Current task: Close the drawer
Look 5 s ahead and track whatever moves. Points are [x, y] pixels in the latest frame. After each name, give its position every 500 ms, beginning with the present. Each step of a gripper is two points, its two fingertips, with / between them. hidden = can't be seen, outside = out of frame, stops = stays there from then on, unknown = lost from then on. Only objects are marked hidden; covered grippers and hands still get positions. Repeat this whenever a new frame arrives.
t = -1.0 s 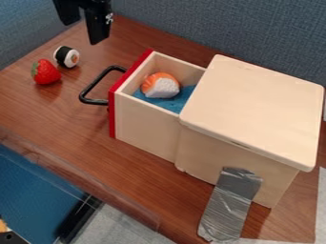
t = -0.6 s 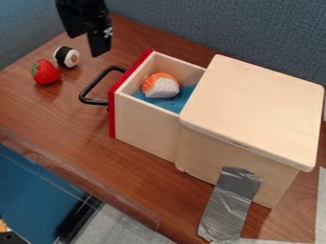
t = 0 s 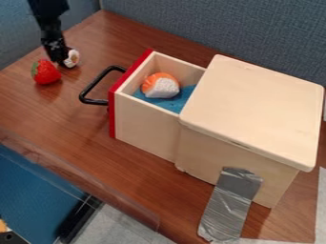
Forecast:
wooden drawer with red front and black handle: [155, 104] [155, 104] [155, 104] [156, 105] [163, 108] [172, 112] [187, 117] [210, 125] [225, 130] stops
orange and white toy sushi: [160, 86] [160, 86] [160, 86] [161, 86] [167, 89] [176, 92] [192, 97] hidden hidden hidden hidden
black robot gripper: [60, 61]/[53, 45] [67, 70]/[56, 57] [81, 79]/[67, 65] [81, 92]/[76, 81] [84, 100]/[81, 90] [96, 99]/[92, 88] [113, 107]/[111, 96] [133, 113]/[132, 101] [145, 117]/[143, 104] [130, 90]/[122, 75] [116, 63]/[101, 45]

